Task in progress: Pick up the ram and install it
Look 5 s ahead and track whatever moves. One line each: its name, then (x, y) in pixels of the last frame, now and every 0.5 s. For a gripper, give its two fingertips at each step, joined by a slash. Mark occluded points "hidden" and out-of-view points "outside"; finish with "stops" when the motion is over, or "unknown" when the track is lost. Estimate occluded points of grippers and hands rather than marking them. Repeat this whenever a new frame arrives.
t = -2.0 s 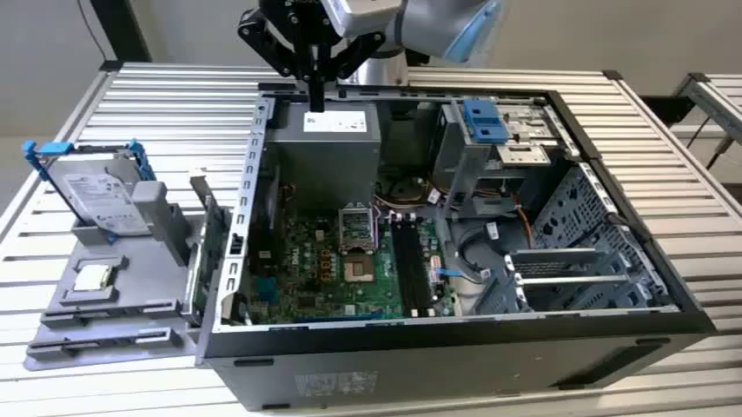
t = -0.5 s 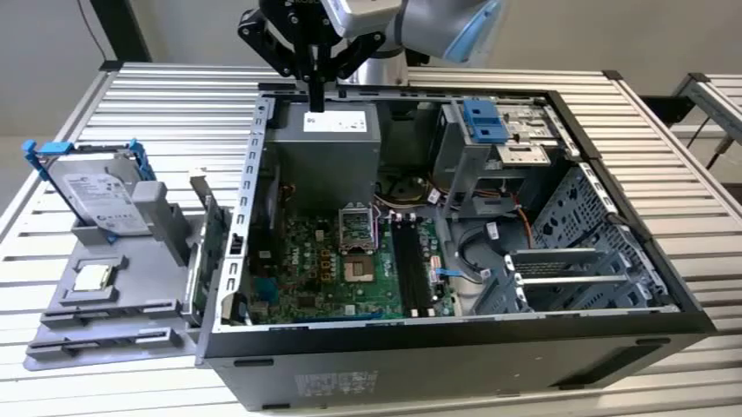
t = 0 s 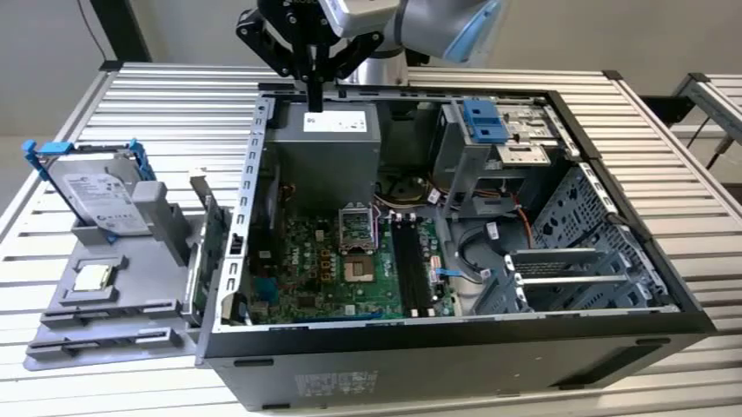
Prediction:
gripper: (317, 110)/(317, 110) (313, 110)/(313, 110) (309, 110)/(309, 110) (305, 111)/(305, 111) (300, 111)/(300, 111) (289, 111)/(289, 111) (277, 111)/(277, 111) (269, 111)/(269, 111) (262, 112)/(262, 112) (254, 112)/(254, 112) (244, 112)/(244, 112)

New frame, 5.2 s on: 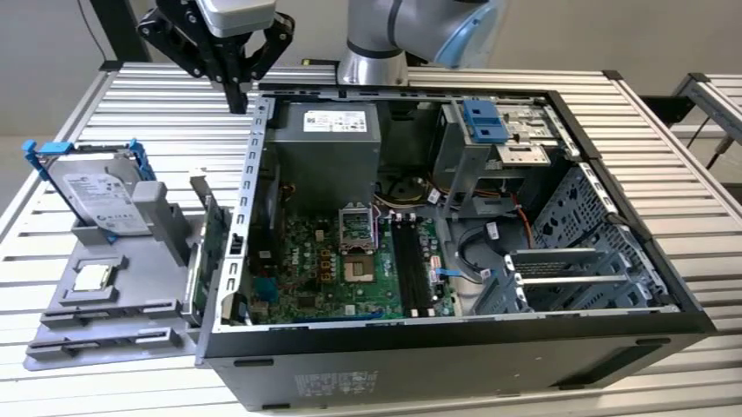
gripper: (240, 112)/(240, 112) (230, 113)/(230, 113) (220, 113)/(220, 113) (210, 113)/(210, 113) (203, 114)/(203, 114) (195, 114)/(195, 114) (187, 114)/(187, 114) (179, 115)/(179, 115) (171, 115)/(171, 115) (162, 116)/(162, 116) (152, 117)/(152, 117)

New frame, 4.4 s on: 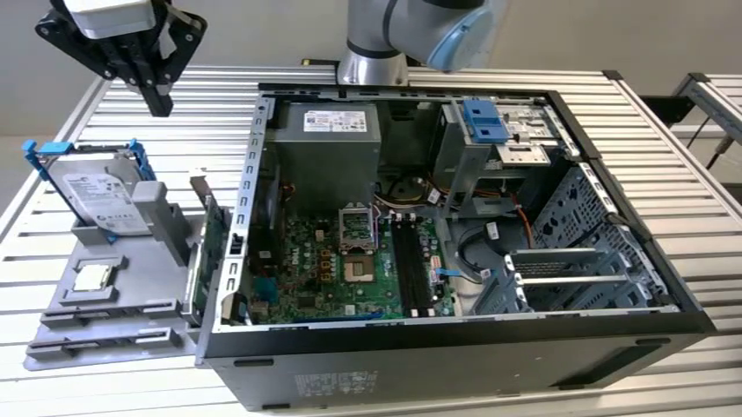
gripper: (163, 116)/(163, 116) (154, 117)/(154, 117) (140, 118)/(140, 118) (122, 120)/(122, 120) (104, 121)/(104, 121) (90, 122)/(90, 122) (76, 123)/(76, 123) (64, 123)/(64, 123) (53, 123)/(53, 123) stops

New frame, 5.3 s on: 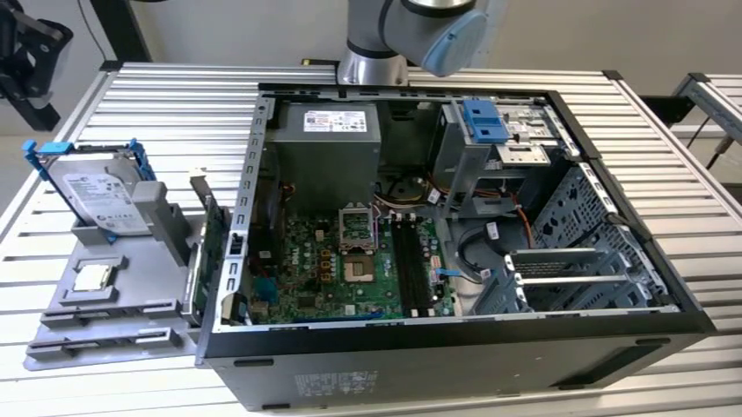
gripper: (48, 132)/(48, 132) (54, 138)/(54, 138) (57, 145)/(57, 145) (56, 147)/(56, 147) (56, 147)/(56, 147) (52, 154)/(52, 154) (47, 165)/(47, 165) (41, 176)/(41, 176) (35, 188)/(35, 188) (29, 199)/(29, 199) (22, 211)/(22, 211)

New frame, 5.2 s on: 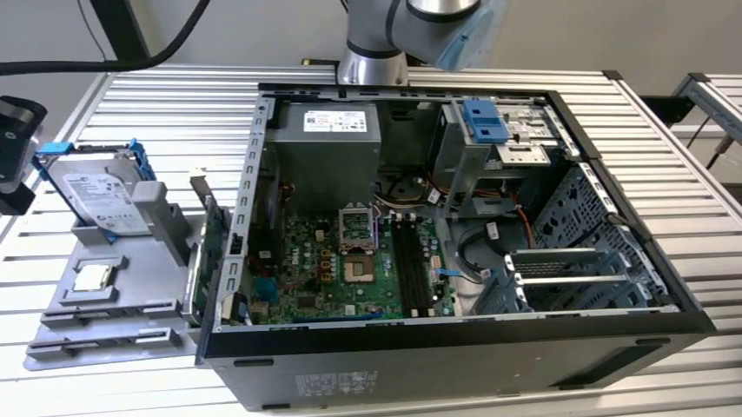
gripper: (18, 218)/(18, 218) (10, 233)/(10, 233) (9, 237)/(9, 237) stops

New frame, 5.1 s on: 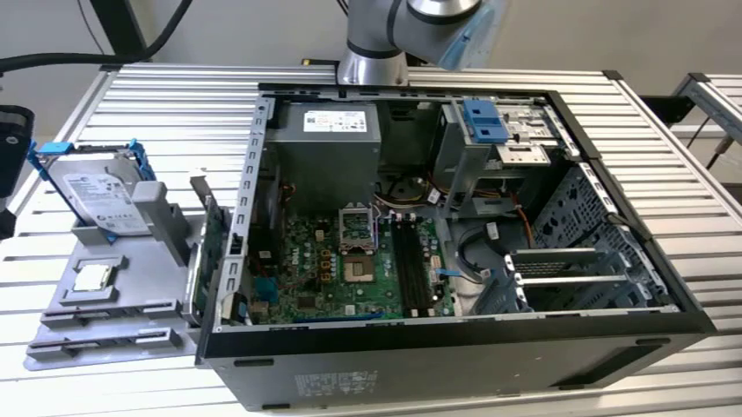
gripper: (3, 239)/(3, 239) (1, 241)/(1, 241) outside outside outside outside outside outside outside outside outside

